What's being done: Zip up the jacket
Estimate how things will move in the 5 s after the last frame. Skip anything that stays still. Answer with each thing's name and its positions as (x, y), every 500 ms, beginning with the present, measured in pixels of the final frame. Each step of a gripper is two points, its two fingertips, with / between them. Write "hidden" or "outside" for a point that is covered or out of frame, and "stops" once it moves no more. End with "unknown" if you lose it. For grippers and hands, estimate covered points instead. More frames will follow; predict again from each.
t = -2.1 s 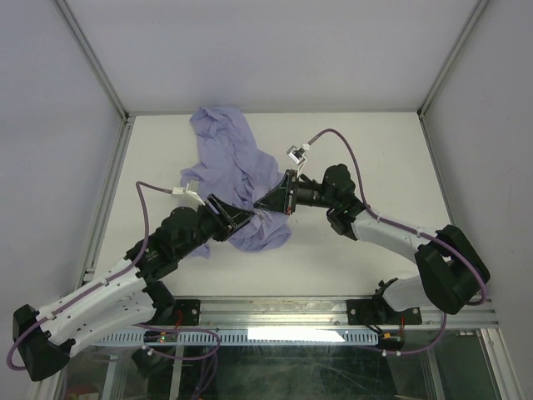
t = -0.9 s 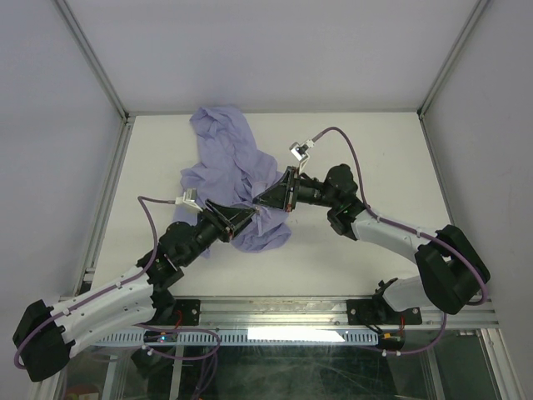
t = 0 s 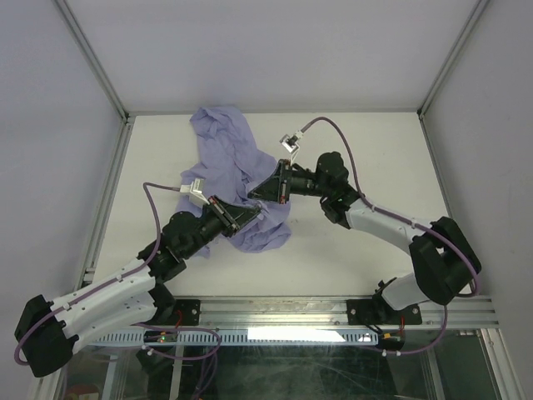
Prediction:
robot's left gripper: (259, 210)/(259, 210) (263, 211)/(263, 211) (266, 212)/(266, 212) (265, 214)/(265, 214) (264, 216)/(264, 216) (270, 216)/(271, 216) (268, 221)/(268, 221) (264, 227)/(264, 227) stops
robot's right gripper: (248, 193)/(248, 193) (272, 195)/(281, 187) (277, 223)/(281, 218) (269, 219)/(273, 214) (273, 217)/(273, 217) (265, 203)/(265, 203) (240, 210)/(240, 210) (235, 199)/(240, 194) (271, 208)/(279, 208) (264, 218)/(269, 221) (263, 219)/(266, 222)

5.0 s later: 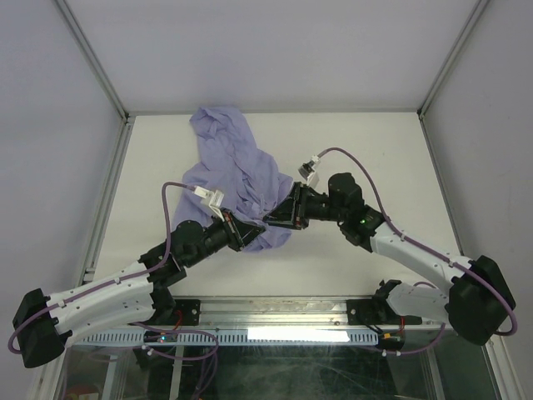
lavender jacket: (234, 187) (234, 187) (234, 187) (234, 187) (234, 187) (234, 187) (234, 187) (234, 187) (234, 187) (240, 195) (259, 170)
robot's left gripper: (264, 227)/(264, 227) (264, 227)/(264, 227) (265, 227)/(265, 227) (255, 225)/(264, 227) (249, 195)/(263, 191) (265, 199)/(278, 196) (272, 201)/(278, 200) (259, 197)/(259, 197) (240, 204)/(240, 204) (197, 183)/(197, 183) (135, 111)/(135, 111)
robot's right gripper: (263, 219)/(266, 221) (262, 221)/(264, 223) (263, 223)/(265, 224) (267, 221)/(267, 221) (269, 220)/(269, 220) (270, 220)/(270, 220) (270, 220)/(270, 220) (274, 222)/(274, 222) (280, 215)/(280, 215) (320, 181)/(320, 181) (377, 102)/(377, 102)

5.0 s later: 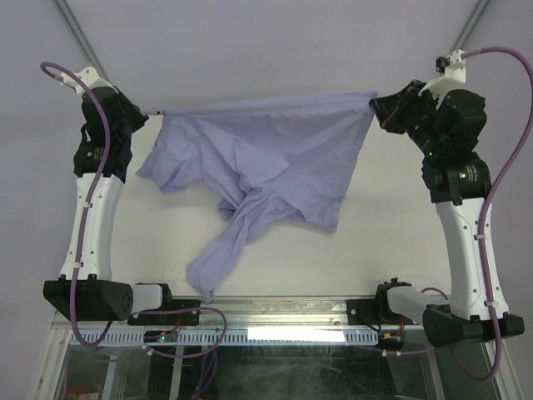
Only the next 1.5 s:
lavender jacket: (260, 168) (258, 155) (260, 190) (260, 191)
robot's left gripper: (133, 108)/(133, 108) (129, 111)/(129, 111) (147, 180)/(166, 169) (95, 165)/(129, 147)
robot's right gripper: (378, 100)/(378, 100) (381, 109)/(381, 109) (366, 169)/(389, 174) (404, 159)/(443, 163)

